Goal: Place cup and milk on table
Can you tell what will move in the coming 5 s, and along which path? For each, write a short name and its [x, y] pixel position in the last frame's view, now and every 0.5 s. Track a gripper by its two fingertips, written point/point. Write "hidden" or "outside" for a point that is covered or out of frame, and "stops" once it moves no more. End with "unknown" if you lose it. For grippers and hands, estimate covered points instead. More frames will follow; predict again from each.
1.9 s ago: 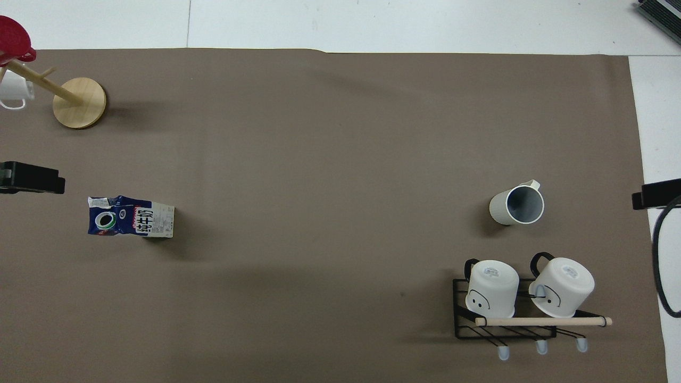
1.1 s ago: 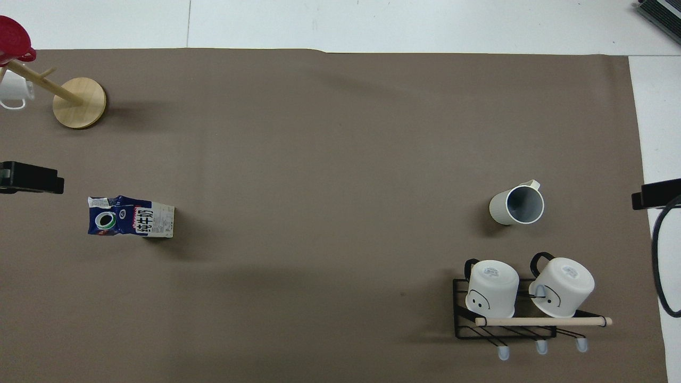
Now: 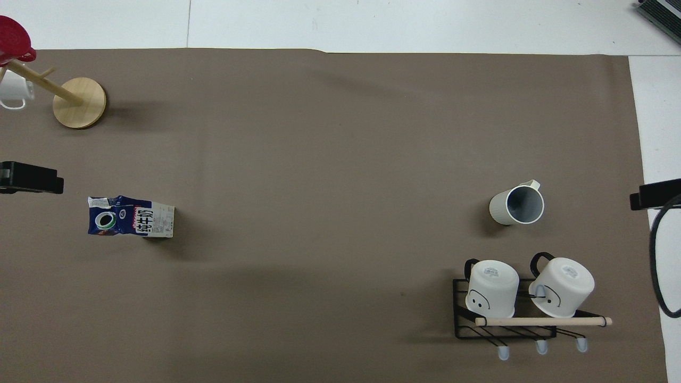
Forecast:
white cup with grey interior: [517, 204] [517, 204] [517, 204] [517, 204] [517, 204] [517, 204] [519, 201] [509, 190] [493, 181] hidden hidden
robot's left gripper: [55, 184]/outside [54, 184]/outside [54, 184]/outside [54, 184]/outside [53, 184]/outside [55, 187]/outside [57, 190]/outside [66, 194]/[1, 195] [81, 201]/[21, 201] [88, 209]/[29, 209] [101, 208]/[44, 207]
robot's right gripper: outside/[637, 201] outside/[629, 198] [602, 186]/[551, 197] [550, 186]/[512, 207] [525, 195]/[492, 215] [520, 201]/[492, 219] [507, 208]/[503, 210] [510, 187]/[508, 188] [449, 179]/[447, 179] [377, 192]/[375, 192] [344, 205]/[343, 205]

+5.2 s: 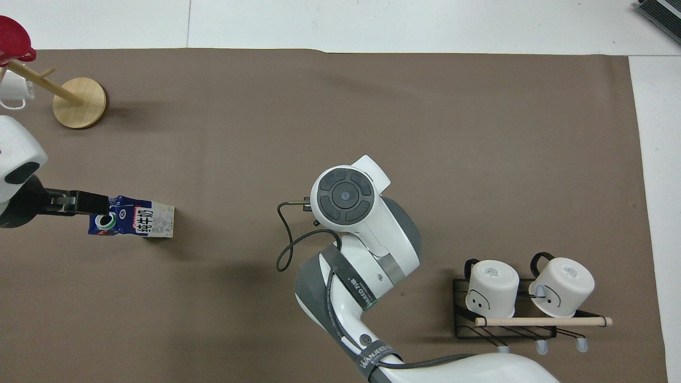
blue and white milk carton: [131, 217] [131, 217] [131, 217] [131, 217] [131, 217] [131, 217] [129, 218] [144, 215] [211, 208] [262, 208] [285, 212]
robot's left gripper: [102, 207]/[45, 206] [108, 207]/[53, 206] [111, 208]/[57, 207] [113, 209]/[59, 208] [127, 214]/[76, 212] [136, 218]/[89, 216] [123, 216]/[100, 214] [136, 213]/[115, 212] [207, 206]/[185, 207] [262, 205]/[241, 209] [281, 205]/[261, 210]
robot's right gripper: [337, 207]/[336, 207] [333, 211]/[332, 211] [347, 209]/[319, 208] [403, 192]/[358, 188] [490, 188]/[441, 187] [583, 176]/[532, 173] [646, 177]/[586, 171] outside/[621, 181] outside/[635, 194] outside/[638, 208] outside/[637, 214]

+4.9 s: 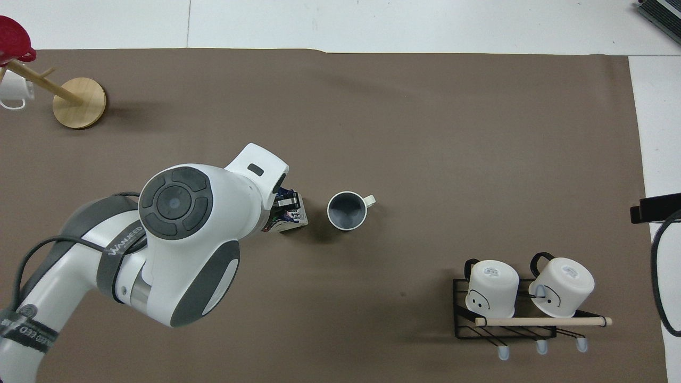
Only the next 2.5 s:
robot's left gripper: [280, 206]/[260, 210] [291, 209]/[264, 215] [298, 205]/[254, 214] [254, 212]/[201, 221] [122, 215]/[60, 216] [59, 222]/outside

